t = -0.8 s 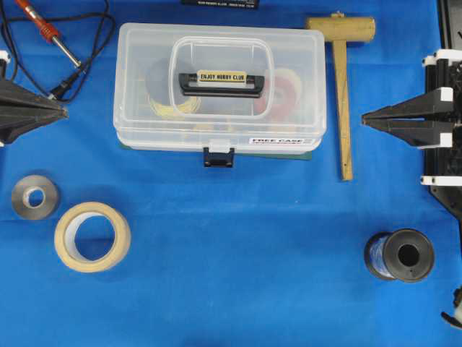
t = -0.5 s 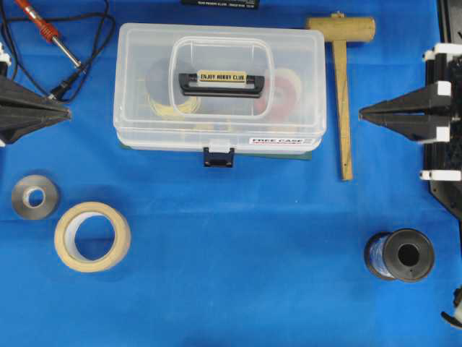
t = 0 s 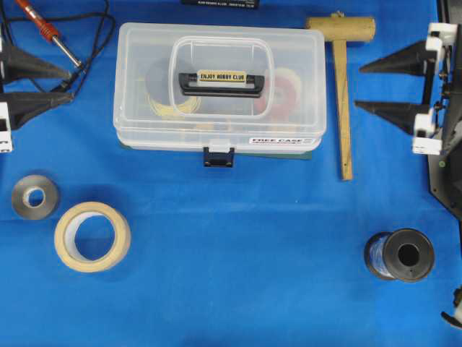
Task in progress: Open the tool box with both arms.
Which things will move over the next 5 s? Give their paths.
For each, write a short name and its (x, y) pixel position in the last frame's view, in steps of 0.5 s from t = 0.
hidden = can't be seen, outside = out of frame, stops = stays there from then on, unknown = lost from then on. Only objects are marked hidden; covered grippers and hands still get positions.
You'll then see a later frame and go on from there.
clear plastic tool box: (219, 87) (219, 87) (219, 87) (219, 87) (219, 87) (220, 83) (221, 82) (222, 77) stops
robot's left gripper: (55, 85) (68, 88) (94, 87) (104, 91) (102, 88) (96, 77) (96, 70) (95, 45) (88, 9) outside outside
robot's right gripper: (373, 87) (363, 91) (350, 92) (334, 99) (333, 96) (340, 86) (342, 82) (349, 61) (353, 33) (358, 6) outside

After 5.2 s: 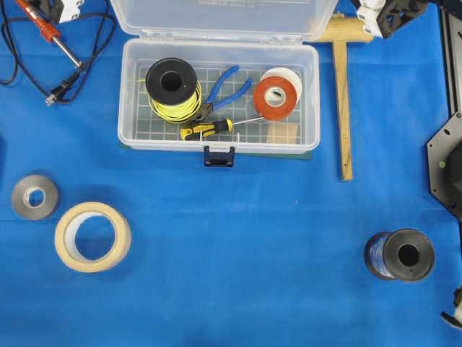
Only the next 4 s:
robot's left gripper: outside outside outside outside outside (71, 83) (45, 95) (36, 112) (37, 120)
robot's right gripper: outside outside outside outside (358, 11) (328, 108) (364, 114) (385, 131) (383, 133)

